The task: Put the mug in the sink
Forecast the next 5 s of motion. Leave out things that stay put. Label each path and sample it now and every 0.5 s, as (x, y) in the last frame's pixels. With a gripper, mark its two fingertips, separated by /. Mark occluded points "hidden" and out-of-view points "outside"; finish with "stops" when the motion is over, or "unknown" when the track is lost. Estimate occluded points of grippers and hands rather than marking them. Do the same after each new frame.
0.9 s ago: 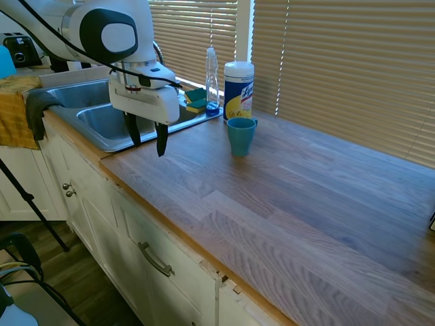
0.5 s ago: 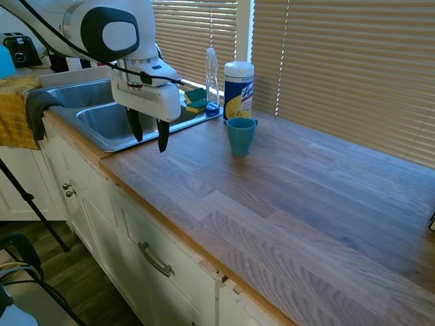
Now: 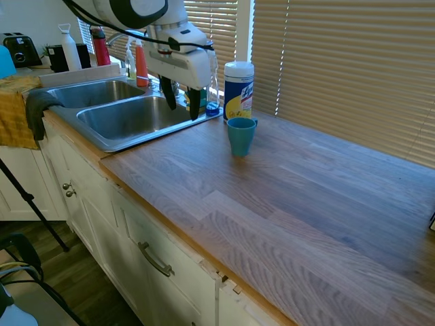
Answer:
teal mug: (241, 136) (241, 136) (241, 136) (241, 136) (241, 136) (242, 135) (242, 134) (230, 124) (194, 95) (173, 90) (160, 96)
gripper: (194, 119)/(175, 110) (221, 105)/(203, 96) (237, 115)/(220, 106) (239, 129)/(224, 121) (239, 135)/(226, 127) (237, 136)/(230, 131) (236, 134)/(234, 133) (232, 122)/(232, 122) (192, 96)/(191, 96) (171, 89)/(171, 89) (152, 100)/(152, 100)

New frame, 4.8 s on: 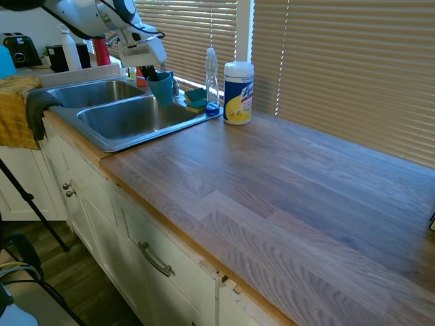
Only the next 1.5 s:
teal mug: (161, 88) (159, 109) hidden hidden
gripper: (156, 91)/(156, 91) (154, 113)/(154, 113) (154, 128)/(154, 128) (154, 140)/(154, 140)

